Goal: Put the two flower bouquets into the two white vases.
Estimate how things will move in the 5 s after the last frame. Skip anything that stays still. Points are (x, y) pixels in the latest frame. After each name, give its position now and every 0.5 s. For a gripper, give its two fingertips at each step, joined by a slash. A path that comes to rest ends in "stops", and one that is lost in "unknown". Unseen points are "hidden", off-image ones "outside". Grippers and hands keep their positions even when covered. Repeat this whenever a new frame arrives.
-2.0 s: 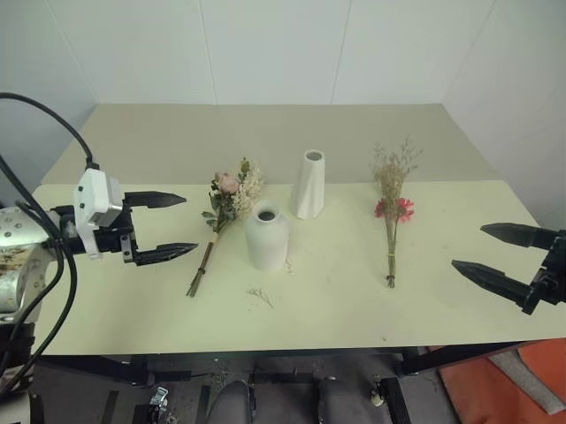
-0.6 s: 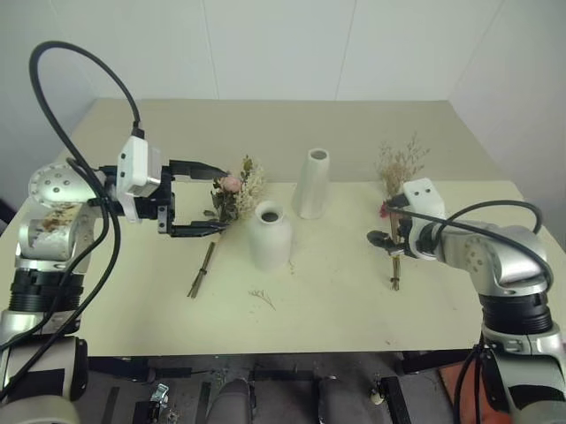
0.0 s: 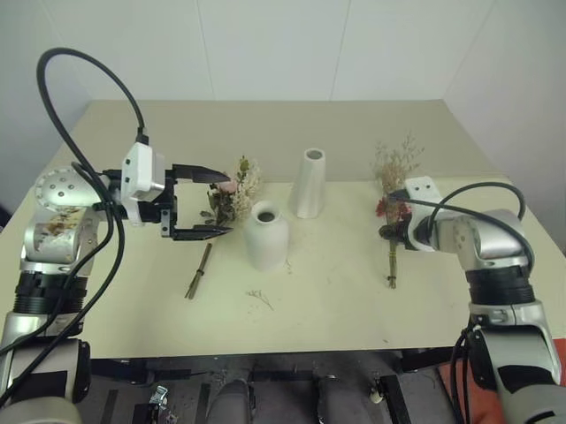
red flower and dried grass bouquet: (393, 201) (386, 200) (432, 37) (386, 25) (338, 34) (336, 37) (294, 57) (302, 104) (305, 102) (314, 105) (317, 104)
pink rose and cream bouquet: (225, 212) (225, 212) (216, 214) (216, 214) (216, 214) (214, 214) (213, 215) (213, 215) (216, 214) (223, 212) (224, 212)
left gripper: (231, 179)/(233, 230) (232, 181)/(234, 231) (225, 184)/(228, 231) (213, 186)/(220, 234) (203, 186)/(211, 233) (203, 186)/(212, 233) (203, 185)/(213, 233) (203, 185)/(212, 233) (161, 195)/(189, 228) (176, 199)/(210, 215) (208, 217)/(229, 237)
right gripper: (387, 196)/(378, 231) (386, 220)/(381, 223) (418, 69)/(412, 68) (369, 59)/(363, 57) (324, 69)/(318, 68) (321, 71)/(316, 70) (289, 100)/(283, 99) (312, 118)/(272, 123) (347, 127)/(311, 139) (362, 172)/(330, 204) (365, 180)/(333, 212)

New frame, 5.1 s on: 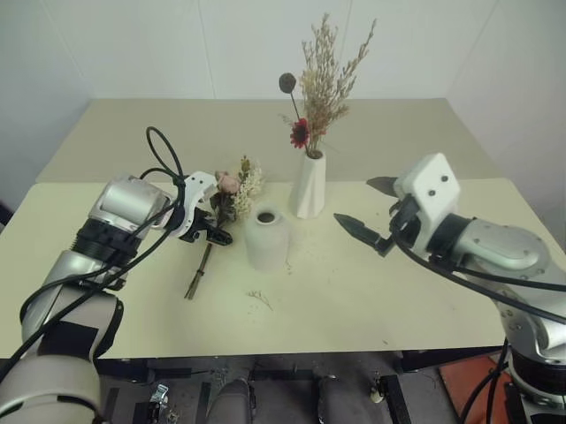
pink rose and cream bouquet: (225, 212) (225, 212) (233, 208) (234, 138) (248, 67) (249, 68) (255, 87) (261, 110) (265, 136) (266, 141) (268, 141)
left gripper: (215, 221)/(233, 241) (215, 223)/(230, 238) (221, 227)/(225, 231) (235, 166)/(239, 170) (263, 104)/(267, 109) (267, 115)/(269, 119) (269, 138)/(272, 143) (263, 157)/(271, 170) (249, 174)/(266, 201) (214, 190)/(222, 225) (192, 193)/(198, 231)
right gripper: (365, 182)/(333, 214) (369, 176)/(336, 208) (374, 177)/(340, 204) (395, 195)/(358, 222) (418, 214)/(379, 242) (423, 217)/(383, 245) (415, 216)/(377, 246) (414, 214)/(377, 245) (415, 211)/(378, 243) (435, 214)/(399, 248) (462, 222)/(428, 258)

